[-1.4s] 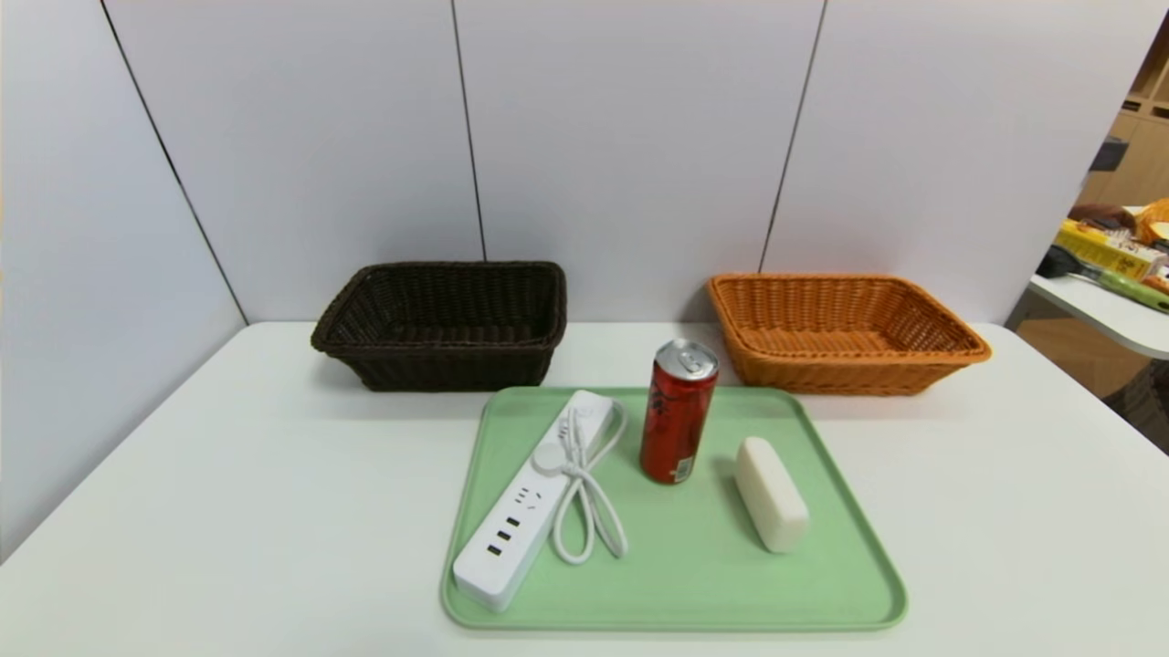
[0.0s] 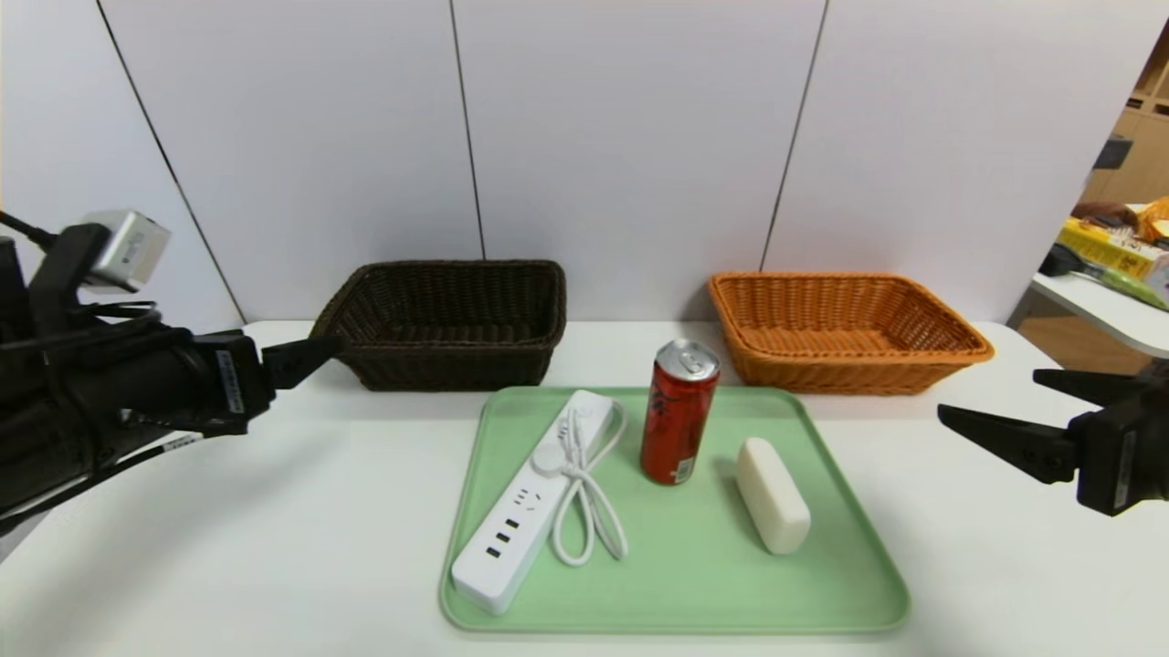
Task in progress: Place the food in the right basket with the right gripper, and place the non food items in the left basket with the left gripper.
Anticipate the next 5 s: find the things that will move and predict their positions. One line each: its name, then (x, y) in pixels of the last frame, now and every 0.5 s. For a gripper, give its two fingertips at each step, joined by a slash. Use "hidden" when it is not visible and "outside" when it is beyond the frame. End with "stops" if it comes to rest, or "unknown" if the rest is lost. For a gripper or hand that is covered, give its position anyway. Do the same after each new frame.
robot's left gripper: (230, 325)/(327, 323) (279, 355)/(370, 359) (309, 367)/(398, 376) (323, 375)/(411, 384) (326, 376)/(413, 386) (330, 376)/(417, 387) (336, 380)/(422, 391) stops
robot's right gripper: (959, 392)/(1061, 360) (829, 432)/(903, 383) (726, 451)/(793, 394) (671, 426)/(736, 375) (647, 422)/(711, 373) (638, 414)/(702, 368) (630, 411)/(693, 367) (630, 408)/(694, 366) (628, 408)/(692, 365) (644, 395)/(681, 370) (646, 398)/(684, 373)

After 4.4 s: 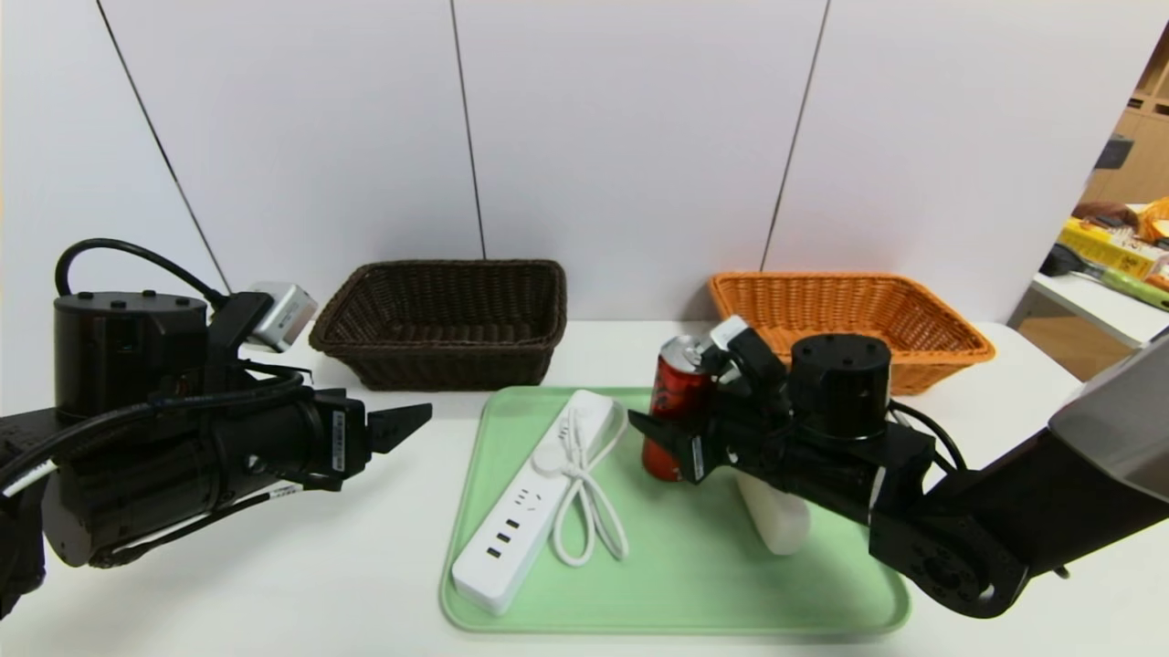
red soda can: (680, 409) (685, 409) (688, 353) (733, 262) (829, 206) (870, 225) (836, 281) (816, 298) stops
robot's left gripper: (341, 385)/(426, 397) (340, 387)/(426, 398) (341, 393)/(427, 405) (341, 395)/(427, 409) (338, 400)/(425, 415) (341, 397)/(427, 412) (345, 394)/(431, 409) (345, 396)/(431, 411) (345, 376)/(432, 390) (365, 346)/(454, 361) (401, 346)/(494, 371)
robot's right gripper: (640, 397)/(684, 368) (646, 398)/(684, 373) (647, 354)/(689, 332) (684, 238)/(734, 222) (796, 173)/(848, 163) (856, 190)/(905, 182) (823, 228)/(869, 222) (805, 255)/(867, 245) (803, 257)/(875, 246) (831, 211)/(921, 196) (885, 202)/(990, 182)

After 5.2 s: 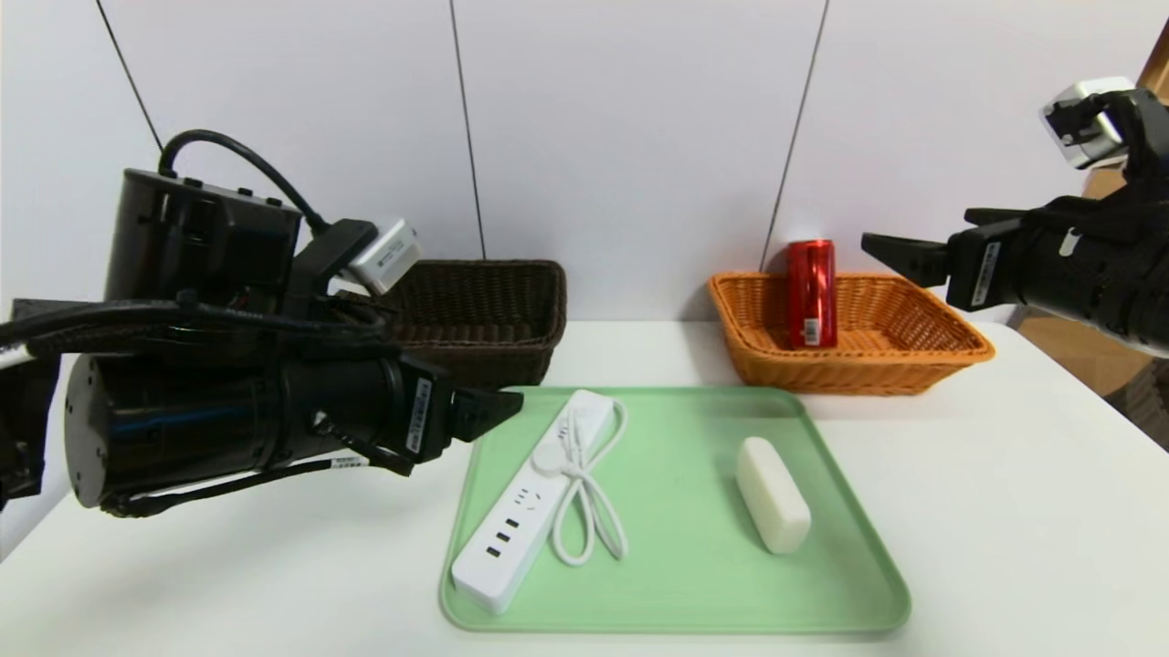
robot's left gripper: (424, 352)/(519, 383) (495, 359)/(592, 399) (548, 402)/(644, 453) (550, 401)/(647, 440) (544, 427)/(641, 461) (549, 426)/(642, 459) (523, 427)/(612, 464) (520, 432)/(607, 469) (523, 444)/(607, 481) (525, 447)/(608, 484) (541, 455)/(590, 477)
robot's right gripper: (888, 215)/(994, 194) (910, 232)/(1021, 210) (923, 248)/(1035, 225) (925, 275)/(1036, 248) (924, 266)/(1032, 238) (928, 267)/(1037, 239) (977, 240)/(1095, 215) (1020, 253)/(1142, 226) (1034, 271)/(1159, 244) (1041, 273)/(1166, 246) (1051, 277)/outside

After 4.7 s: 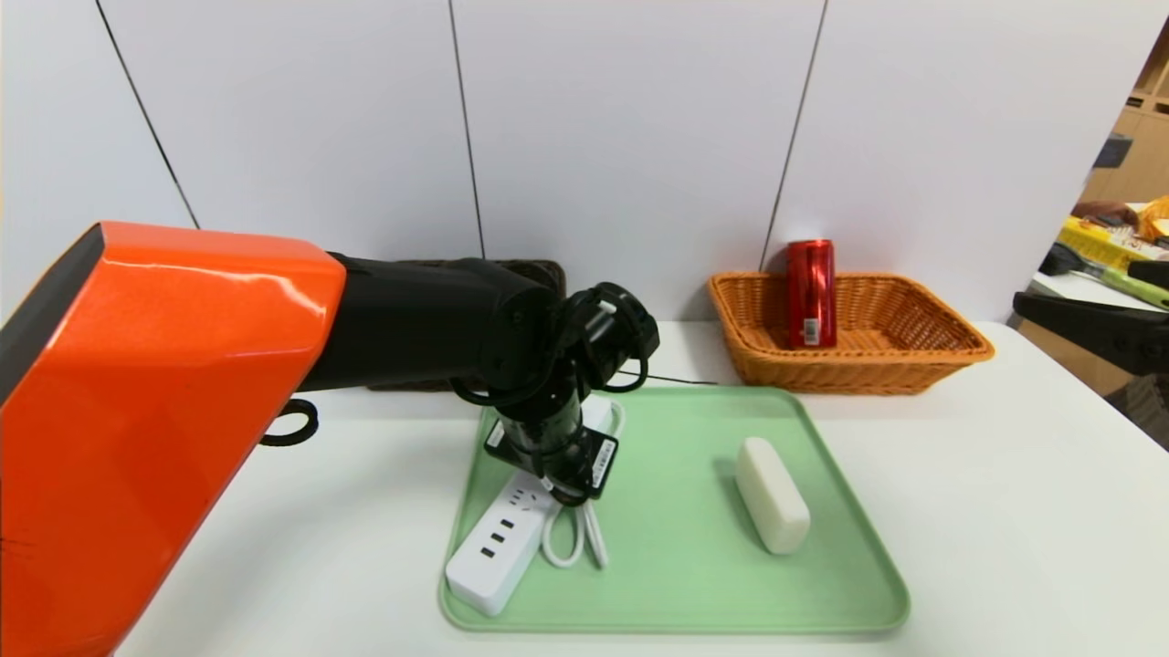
white power strip: (537, 502) (535, 504) (535, 504) (537, 505) (587, 476) (582, 397) (557, 301) (531, 205) (506, 205) (481, 229) (468, 254)
robot's left gripper: (534, 451)/(599, 480) (542, 456)/(589, 477) (544, 454)/(589, 474) (546, 452)/(591, 471) (593, 426)/(644, 445) (619, 329)/(678, 338) (585, 223)/(641, 208) (510, 166)/(554, 136) (459, 189)/(487, 150) (442, 218)/(460, 178) (438, 246)/(449, 206)
robot's right gripper: (1045, 276)/outside (1054, 275)/outside (1050, 275)/outside (1045, 279)/(1167, 250) (1038, 297)/(1160, 267) (1033, 311)/(1155, 281) (1031, 328)/(1152, 299) (1050, 342)/outside (1061, 348)/outside (1056, 352)/outside (1037, 355)/(1159, 323)

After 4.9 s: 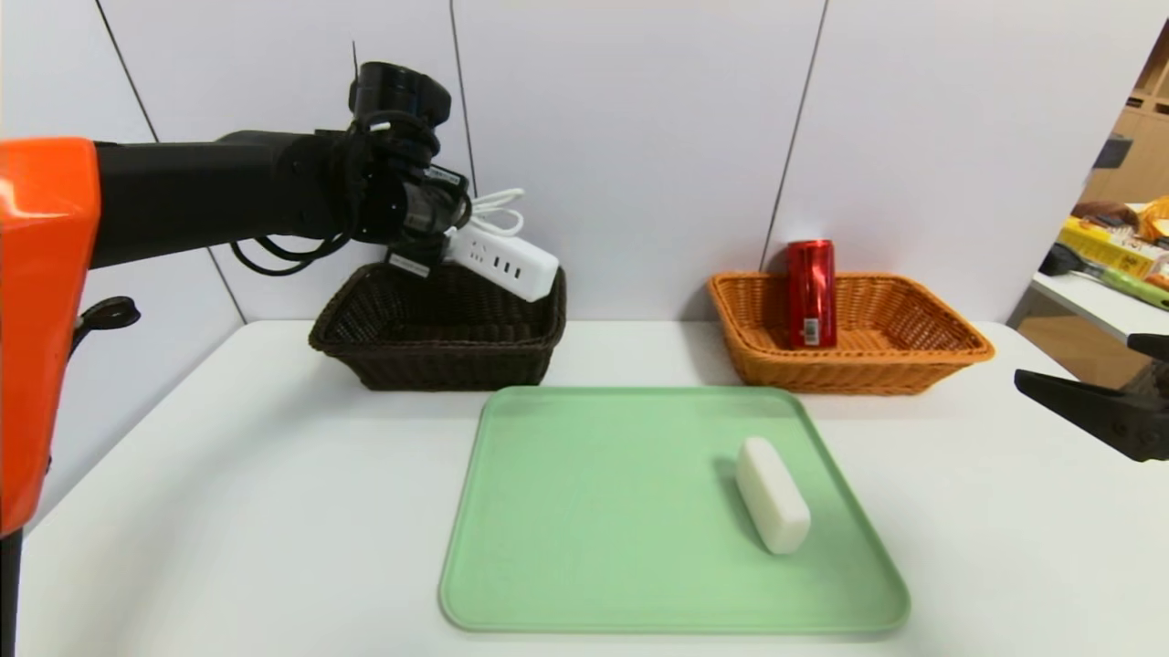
white power strip: (469, 246) (466, 272) (464, 277) (457, 315) stops
robot's left gripper: (440, 237)/(453, 197) (440, 266)/(452, 228) (441, 271)/(453, 232) (436, 280)/(454, 221) (418, 252)/(455, 186) (423, 217)/(504, 180) (467, 252)/(559, 256) (550, 286)/(648, 306) (617, 307)/(720, 334) (641, 336)/(742, 380) (689, 283)/(788, 335)
robot's right gripper: (1041, 356)/(1164, 324) (1024, 355)/(1144, 324) (1018, 358)/(1137, 327) (1019, 357)/(1138, 326) (1020, 355)/(1140, 323) (1032, 319)/(1155, 289) (1032, 273)/(1156, 246) (1019, 278)/(1141, 251) (1024, 284)/(1148, 258) (1021, 292)/(1144, 266) (1021, 297)/(1144, 271)

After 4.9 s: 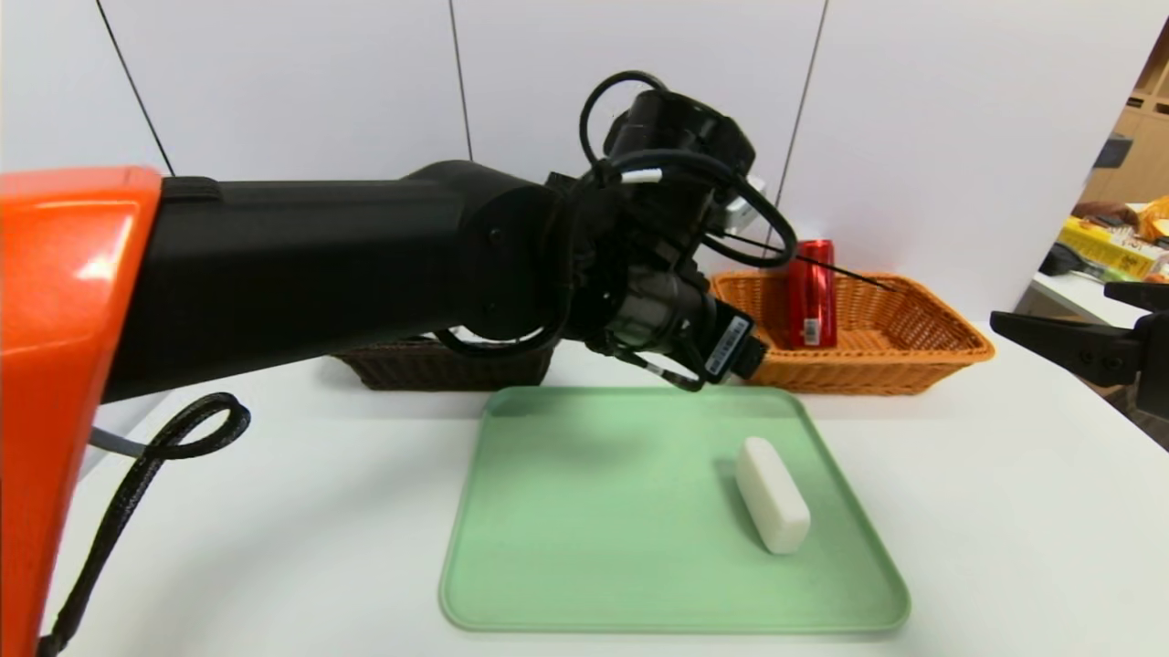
robot's left gripper: (679, 290)/(776, 344) (701, 306)/(797, 362) (734, 347)/(853, 382) (737, 391)/(854, 413) (740, 426)/(856, 443) (726, 441)/(838, 459) (711, 453)/(819, 472) (699, 465)/(804, 488) (699, 461)/(802, 489) (704, 451)/(808, 475) (705, 451)/(809, 475)
robot's right gripper: (1020, 297)/(1143, 271) (1025, 299)/(1148, 275) (1014, 323)/(1133, 297) (1010, 331)/(1129, 305) (1012, 337)/(1132, 312) (1034, 330)/(1160, 305) (1041, 325)/(1167, 301) (1045, 324)/outside (1043, 330)/outside (1034, 334)/(1159, 309) (1027, 334)/(1151, 309)

